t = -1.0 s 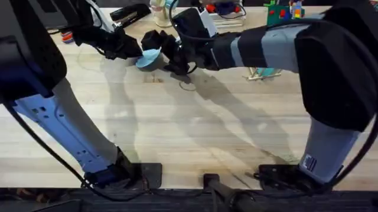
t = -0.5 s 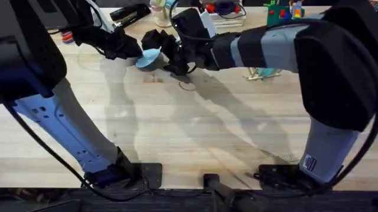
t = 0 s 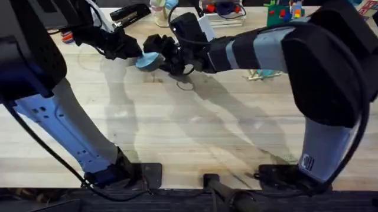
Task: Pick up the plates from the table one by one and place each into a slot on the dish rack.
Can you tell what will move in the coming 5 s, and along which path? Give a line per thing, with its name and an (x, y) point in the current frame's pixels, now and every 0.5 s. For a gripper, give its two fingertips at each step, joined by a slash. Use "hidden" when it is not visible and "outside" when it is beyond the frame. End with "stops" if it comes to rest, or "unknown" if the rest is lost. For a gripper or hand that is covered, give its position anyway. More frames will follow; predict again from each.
light blue plate: (148, 59) (145, 59) (142, 60) (148, 62) (173, 47) (215, 43) (259, 44) (281, 47) stops
robot's left gripper: (140, 53)/(140, 53) (140, 53)/(140, 53) (138, 53)/(138, 53) (123, 27)/(123, 27) (100, 13)/(100, 13) (89, 29)/(89, 29) (90, 37)/(90, 37) (110, 35)/(110, 35) (96, 26)/(130, 37) stops
robot's right gripper: (148, 51)/(161, 65) (155, 60)/(155, 60) (147, 59)/(147, 59) (154, 63)/(154, 63) (182, 49)/(182, 49) (230, 40)/(230, 40) (278, 46)/(278, 46) (294, 49)/(294, 49) (296, 49)/(296, 49) (296, 51)/(296, 51) (295, 52)/(295, 52)

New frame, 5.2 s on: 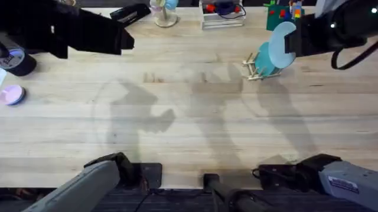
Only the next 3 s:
light blue plate: (283, 45) (279, 44) (274, 44) (270, 47) (266, 51) (264, 56) (263, 57)
robot's right gripper: (295, 48)/(295, 48) (288, 46)/(288, 46) (284, 46)/(284, 46) (279, 48)/(279, 48) (275, 51)/(275, 51) (272, 55)/(272, 55) (271, 56)/(271, 56)

